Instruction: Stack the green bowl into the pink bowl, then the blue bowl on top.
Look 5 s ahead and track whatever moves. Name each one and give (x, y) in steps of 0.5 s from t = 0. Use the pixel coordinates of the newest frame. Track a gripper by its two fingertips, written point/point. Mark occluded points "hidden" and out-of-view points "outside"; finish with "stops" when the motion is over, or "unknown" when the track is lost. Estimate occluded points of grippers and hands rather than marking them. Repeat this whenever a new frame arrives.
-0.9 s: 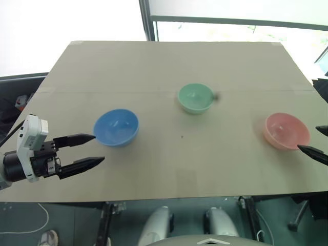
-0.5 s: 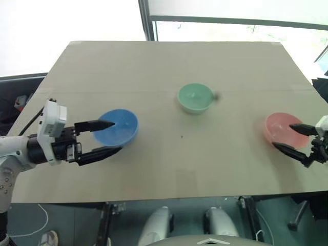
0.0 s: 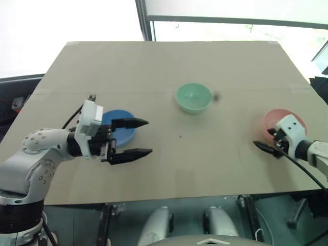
pink bowl: (284, 128) (253, 119) (220, 123) (207, 125) stops
green bowl: (195, 98) (195, 98) (193, 97) (194, 96) (200, 96) (206, 96) (208, 117) (209, 125) stops
blue bowl: (116, 128) (116, 128) (116, 128) (116, 128) (116, 128) (116, 128) (116, 128) (115, 127) (115, 120) (174, 87) (217, 105)
left gripper: (149, 122)/(153, 150) (149, 125)/(155, 151) (148, 126)/(156, 151) (143, 123)/(153, 146) (133, 119)/(146, 139) (122, 114)/(139, 132) (121, 110)/(139, 126) (117, 129)/(132, 142) (123, 133)/(130, 138) (174, 104)/(177, 110) (208, 108)/(205, 117)
right gripper: (267, 130)/(253, 141) (241, 127)/(234, 131) (209, 112)/(202, 128) (195, 91)/(186, 110) (198, 98)/(191, 111) (202, 104)/(196, 112) (200, 114)/(194, 129) (205, 111)/(199, 131) (211, 109)/(204, 130) (241, 116)/(230, 134) (265, 128)/(249, 144)

